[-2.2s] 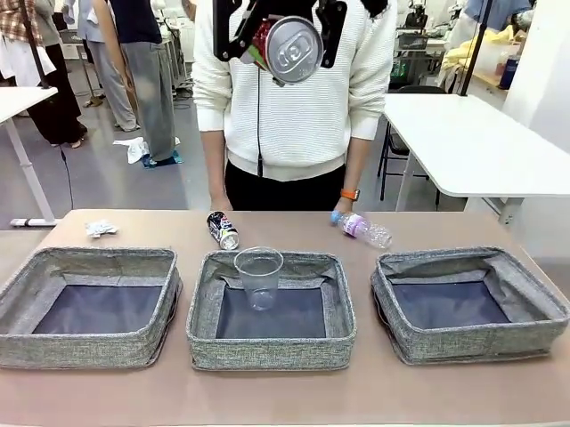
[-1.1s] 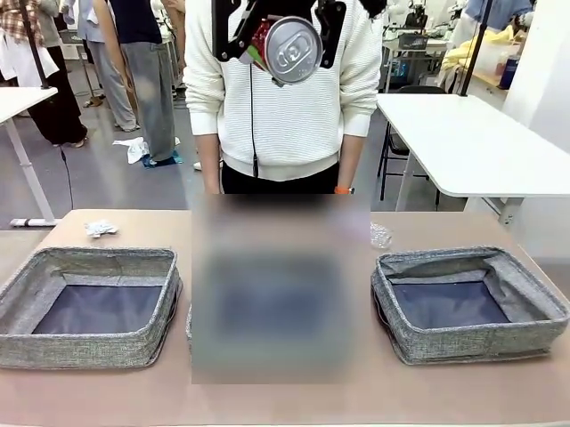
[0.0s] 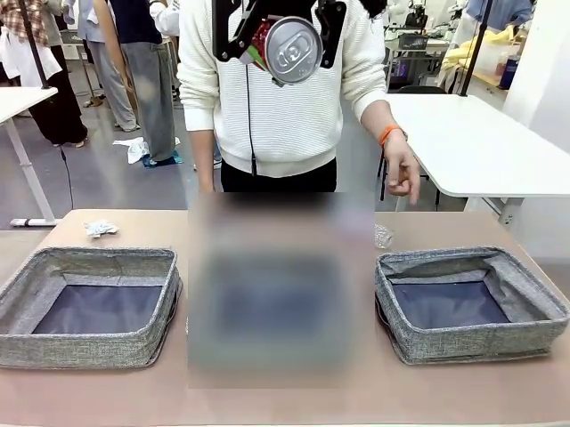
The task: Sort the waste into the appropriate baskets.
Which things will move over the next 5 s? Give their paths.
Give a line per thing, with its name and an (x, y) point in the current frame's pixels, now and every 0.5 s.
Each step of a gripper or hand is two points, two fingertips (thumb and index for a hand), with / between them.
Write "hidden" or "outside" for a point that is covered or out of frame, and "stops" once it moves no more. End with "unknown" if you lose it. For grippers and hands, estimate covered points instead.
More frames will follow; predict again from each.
crushed red soda can: (286, 49) (287, 50) (414, 99) (435, 165) (456, 231) (464, 266) (464, 281) (465, 296) (465, 302) stops
hand on the right: (392, 185)/(413, 204) (392, 204)/(420, 225) (387, 202)/(415, 223) (386, 202)/(415, 223) (386, 202)/(414, 223) (378, 196)/(401, 215) (366, 187)/(379, 202) (353, 178)/(358, 189) (336, 189)/(339, 199) (316, 213)/(322, 223) (318, 213)/(324, 224)
robot's right gripper: (272, 105)/(271, 105) (273, 105)/(273, 105) (394, 145)/(393, 145) (489, 302)/(488, 301) (457, 279)/(446, 273) (479, 274)/(441, 249) (481, 276)/(443, 250) (473, 250)/(427, 216) (466, 177)/(454, 124) (465, 178)/(463, 124) (468, 175)/(463, 121)

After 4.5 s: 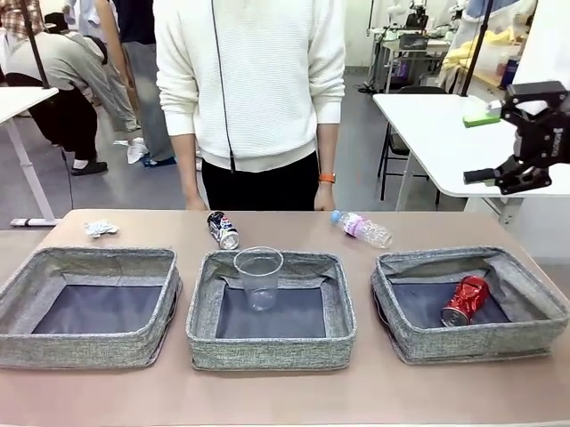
hand on the left: (207, 218)/(199, 228) (211, 217)/(204, 227) (216, 217)/(208, 227) (223, 202)/(215, 215) (231, 187)/(221, 204) (235, 180)/(224, 199) stops
hand on the right: (316, 213)/(322, 223) (318, 213)/(324, 224) (321, 214)/(326, 225) (325, 215)/(330, 225) stops
robot's left gripper: outside outside outside outside outside outside/(10, 224) (153, 195)/(123, 223) (181, 185)/(149, 208) (208, 186)/(173, 204) (219, 200)/(183, 209) (231, 221)/(197, 232)

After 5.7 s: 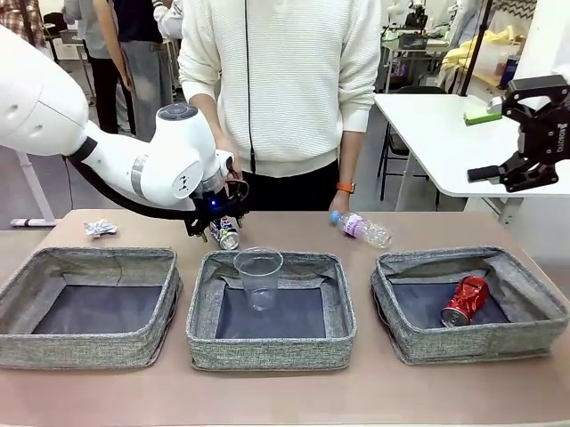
dark Pepsi can: (223, 230) (220, 232) (215, 224) (206, 202) (199, 183) (194, 173) (210, 126) (245, 36) (248, 33) (250, 30) (251, 29)
hand on the left: (235, 180)/(226, 198) (235, 181)/(226, 199) (233, 186)/(225, 203) (229, 198)/(221, 211) (223, 209)/(216, 219) (209, 213)/(203, 223) (202, 216)/(195, 226) (206, 216)/(199, 227) (215, 216)/(207, 227) (224, 216)/(216, 227) (229, 216)/(222, 227)
hand on the right: (330, 216)/(335, 227) (329, 216)/(334, 227) (327, 216)/(332, 227) (322, 216)/(328, 226) (317, 215)/(323, 226) (311, 216)/(316, 227) (308, 216)/(313, 227) (313, 216)/(319, 227) (320, 217)/(325, 228) (326, 218)/(331, 228) (329, 217)/(335, 228)
robot's left gripper: (238, 227)/(205, 239) (227, 236)/(220, 238) (225, 237)/(215, 240) (225, 233)/(215, 236) (208, 179)/(195, 183) (190, 178)/(175, 182) (247, 130)/(230, 133) (267, 43)/(246, 41) (274, 31)/(252, 29) stops

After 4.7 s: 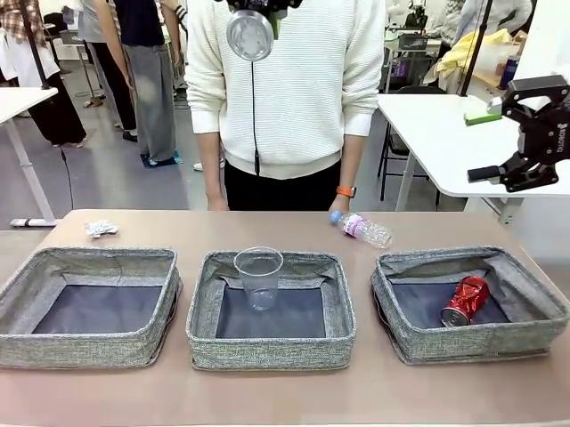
dark Pepsi can: (251, 29) (251, 29) (251, 29) (251, 29) (254, 33) (317, 141) (391, 227) (446, 266) (443, 291) (431, 295) (429, 295)
hand on the right: (329, 218)/(334, 229) (330, 217)/(335, 228) (326, 184)/(322, 190) (362, 197)/(378, 215) (378, 201)/(402, 225) (380, 201)/(405, 224) (382, 201)/(407, 223) outside outside outside (301, 174)/(292, 179)
robot's left gripper: (273, 34)/(252, 32) (273, 34)/(252, 32) (273, 34)/(252, 31) (274, 34)/(252, 31) (274, 34)/(252, 31) (339, 128)/(318, 125) (405, 224)/(389, 222) (466, 266)/(450, 264) (490, 267)/(443, 260) (507, 267)/(453, 256) (435, 209)/(377, 201)
robot's right gripper: (468, 176)/(464, 122) (468, 176)/(464, 122) (468, 176)/(464, 122) (468, 176)/(464, 122) (468, 176)/(464, 122) outside outside outside stops

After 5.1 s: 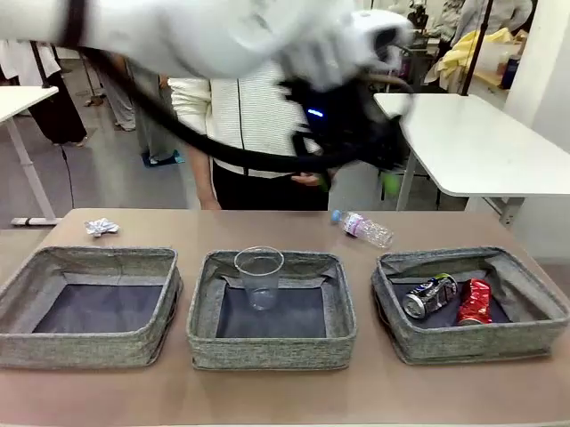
hand on the left: (221, 215)/(214, 226) (211, 216)/(204, 226) (201, 216)/(194, 227) (203, 216)/(196, 227) (216, 218)/(209, 228) (219, 212)/(212, 220) (222, 207)/(215, 213) (200, 201)/(184, 208) (171, 195)/(145, 204) (159, 193)/(129, 203) (159, 193)/(127, 204)
hand on the right: (301, 174)/(292, 179) (305, 195)/(303, 203) (309, 216)/(314, 227) (311, 216)/(316, 227) (316, 219)/(322, 229) (321, 219)/(326, 229) (325, 220)/(330, 229) stops
robot's left gripper: (398, 192)/(341, 188) (163, 161)/(123, 192) (36, 147)/(9, 195) outside outside outside outside outside outside outside (50, 143)/(12, 176)

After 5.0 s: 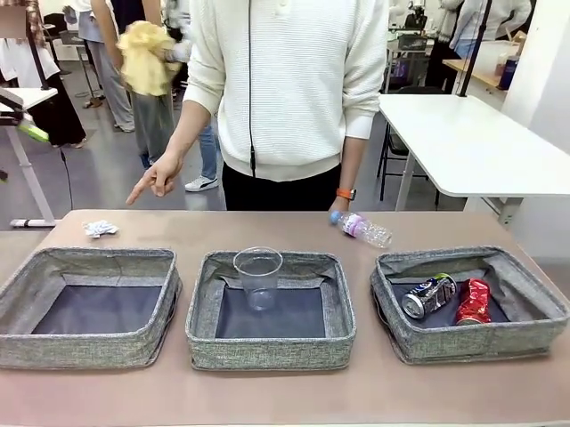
robot's left gripper: (50, 143)/(12, 176) (66, 175)/(19, 178) (68, 177)/(21, 180) (84, 200)/(42, 202) (96, 184)/(57, 188) (105, 198)/(69, 203) (98, 222)/(60, 226) (102, 221)/(65, 224) (109, 217)/(73, 220) (98, 229)/(89, 230) (96, 232)/(93, 232)

